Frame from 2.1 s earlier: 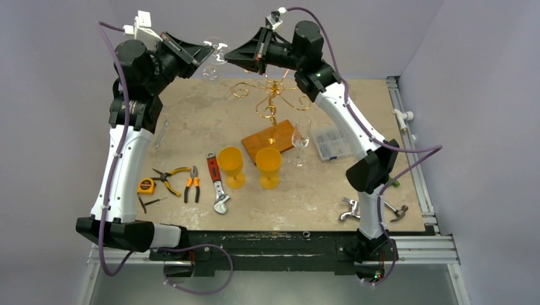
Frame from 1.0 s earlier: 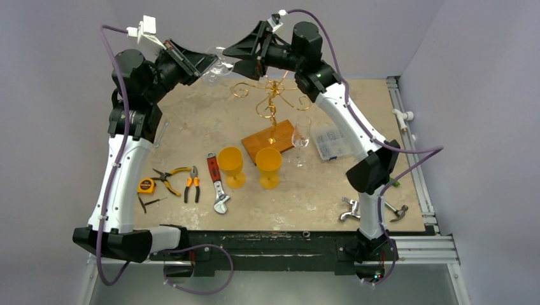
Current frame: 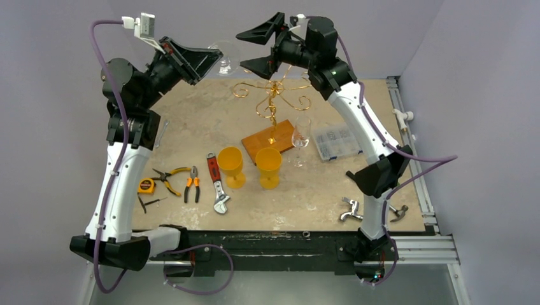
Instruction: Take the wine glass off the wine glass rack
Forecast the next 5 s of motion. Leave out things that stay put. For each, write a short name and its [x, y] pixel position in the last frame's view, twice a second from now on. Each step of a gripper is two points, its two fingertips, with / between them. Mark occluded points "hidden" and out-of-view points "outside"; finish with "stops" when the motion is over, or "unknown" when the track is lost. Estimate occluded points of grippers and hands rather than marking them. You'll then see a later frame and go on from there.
clear wine glass: [224, 59] [222, 54] [221, 50] [222, 48] [222, 48] [221, 47] [219, 46] [223, 40] [226, 39] [230, 40] [231, 42]
robot's left gripper: [220, 51]/[220, 51] [223, 55]/[223, 55] [225, 55]/[225, 55] [225, 56]/[226, 56] [226, 56]/[227, 57] [227, 57]/[228, 58] [224, 59]/[225, 60] [219, 59]/[226, 65] [217, 60]/[230, 70] [206, 57]/[227, 68] [203, 47]/[223, 52]
robot's right gripper: [236, 37]/[240, 63] [230, 35]/[232, 64] [220, 42]/[221, 68] [214, 46]/[215, 66] [212, 52]/[213, 60] [212, 52]/[213, 56] [211, 50]/[211, 54] [212, 45]/[212, 48] [213, 44]/[213, 47] [219, 47]/[219, 50] [219, 57]/[220, 59]

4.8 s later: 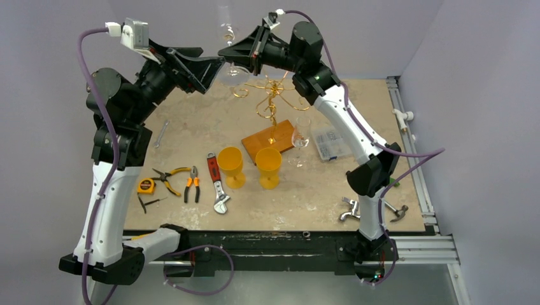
clear wine glass: [230, 41] [231, 44] [230, 45] [225, 48] [221, 54] [220, 58] [221, 65] [222, 73] [228, 82] [236, 95] [246, 104]
robot's left gripper: [202, 49]/[223, 57] [200, 42]/[219, 41] [201, 38]/[219, 33] [205, 35]/[218, 27] [212, 36]/[218, 27] [216, 37]/[218, 30] [219, 44]/[222, 37] [219, 48]/[223, 45] [229, 54]/[233, 59] [239, 66]/[243, 77] [253, 76]/[256, 90]
robot's right gripper: [219, 54]/[220, 56] [222, 61]/[223, 63] [225, 66]/[225, 67] [223, 76]/[223, 77] [224, 84]/[223, 85] [222, 89]/[222, 90] [223, 93]/[222, 96] [248, 83]/[248, 86] [259, 80]/[262, 76] [270, 76]/[276, 66] [266, 70]/[277, 57]

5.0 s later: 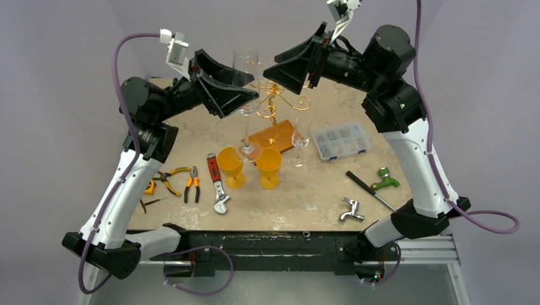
clear wine glass: [247, 104] [254, 107] [259, 113] [261, 117] [261, 118] [262, 119] [267, 123] [274, 131] [294, 143] [300, 148] [306, 153]
robot's left gripper: [254, 77]/[257, 90] [262, 81]/[265, 94] [270, 89]/[271, 103] [272, 94]/[271, 109] [272, 96]/[271, 111] [274, 96]/[272, 111] [274, 97]/[274, 111] [273, 89]/[275, 109] [267, 84]/[271, 106] [257, 79]/[266, 101] [251, 75]/[265, 96]
robot's right gripper: [265, 71]/[275, 57] [255, 73]/[266, 58] [254, 80]/[261, 64] [255, 90]/[259, 79] [255, 94]/[258, 81] [254, 92]/[256, 82] [254, 93]/[257, 84] [265, 103]/[271, 93] [289, 122]/[298, 111] [295, 126]/[305, 115] [300, 133]/[311, 125]

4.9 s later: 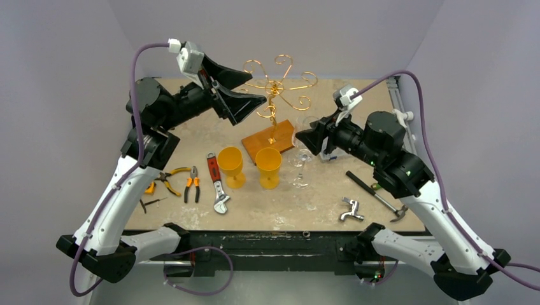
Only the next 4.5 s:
clear wine glass: [305, 152] [308, 157] [308, 159] [307, 163] stops
robot's left gripper: [252, 76]/[265, 96] [249, 75]/[264, 94] [216, 73]/[240, 84] [198, 83]/[225, 88] [197, 81]/[224, 87] [197, 81]/[223, 87] [194, 79]/[222, 86] [194, 79]/[222, 86] [192, 81]/[220, 88] [189, 84]/[217, 91]
robot's right gripper: [298, 132]/[309, 124] [305, 141]/[317, 134] [306, 141]/[318, 135] [300, 146]/[312, 140] [298, 151]/[310, 145] [297, 153]/[313, 144] [302, 154]/[323, 144] [315, 134]/[341, 125] [319, 101]/[346, 105] [317, 108]/[340, 116]

